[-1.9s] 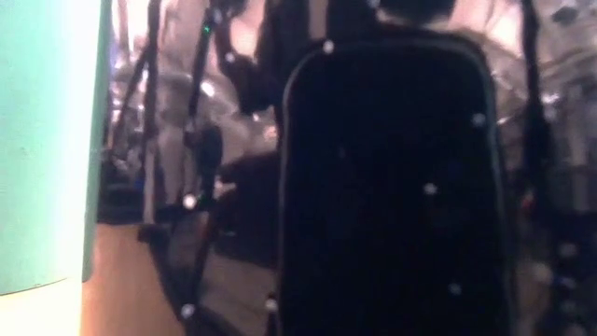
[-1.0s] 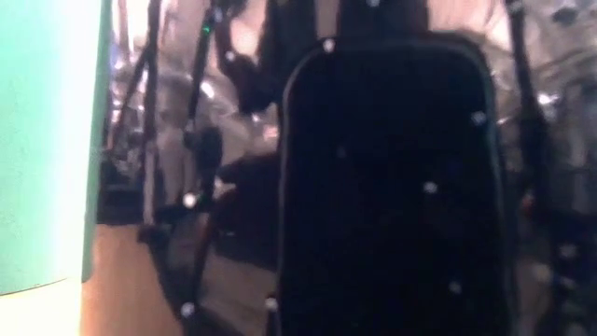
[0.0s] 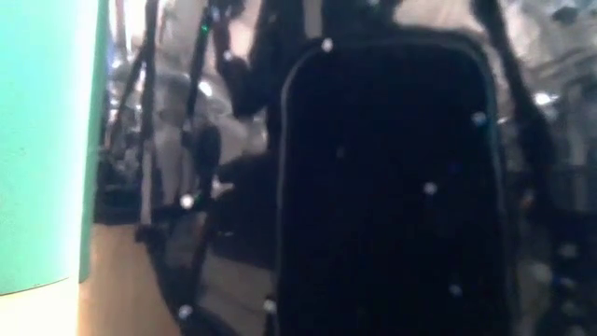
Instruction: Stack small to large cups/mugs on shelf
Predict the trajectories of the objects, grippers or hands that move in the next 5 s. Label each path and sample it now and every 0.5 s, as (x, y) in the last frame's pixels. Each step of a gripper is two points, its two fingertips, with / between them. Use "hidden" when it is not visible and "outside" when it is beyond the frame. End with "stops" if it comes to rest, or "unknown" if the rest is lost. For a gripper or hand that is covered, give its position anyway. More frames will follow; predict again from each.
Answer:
dark blue enamel mug: (372, 168) (372, 168) (372, 168) (371, 168) (371, 168) (371, 168) (370, 165) (349, 120) (351, 61) (368, 100) (366, 117)
black robot gripper: outside outside outside outside outside outside outside outside (369, 21)/(373, 34) (381, 73)/(384, 80) (379, 91)/(384, 96)

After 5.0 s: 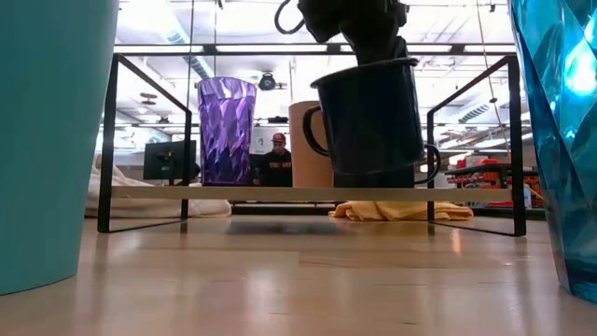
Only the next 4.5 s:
dark blue enamel mug: (366, 117) (369, 102) (371, 88) (375, 85) (381, 99) (386, 113) (388, 125) (387, 129) (383, 128) (380, 127)
black robot gripper: (379, 91)/(384, 96) (381, 78)/(386, 84) (383, 65)/(387, 72) (387, 63)/(391, 71) (393, 78)/(398, 84) (399, 92)/(405, 98) (402, 104)/(408, 109) (401, 107)/(407, 112) (398, 106)/(404, 111) (396, 105)/(402, 110)

